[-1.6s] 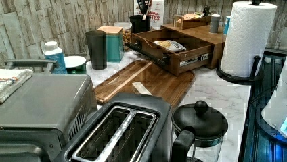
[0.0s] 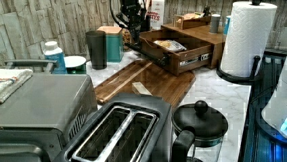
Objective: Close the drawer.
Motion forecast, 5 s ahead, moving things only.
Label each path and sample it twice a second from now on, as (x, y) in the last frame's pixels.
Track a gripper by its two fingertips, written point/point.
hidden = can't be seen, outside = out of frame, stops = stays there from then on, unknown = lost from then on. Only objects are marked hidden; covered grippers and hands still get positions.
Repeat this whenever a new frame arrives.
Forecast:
wooden drawer with black handle: (172, 50) (172, 50) (172, 50) (172, 50) (172, 50) (178, 48) (189, 45) (199, 43) (202, 42) stops
black robot gripper: (134, 43)/(136, 43) (130, 47)/(133, 47) (126, 51)/(128, 50) (127, 60)/(129, 59) (133, 62)/(136, 61) (144, 58)/(146, 58) (157, 54)/(159, 54) (167, 50)/(169, 50) (171, 49)/(173, 49) stops

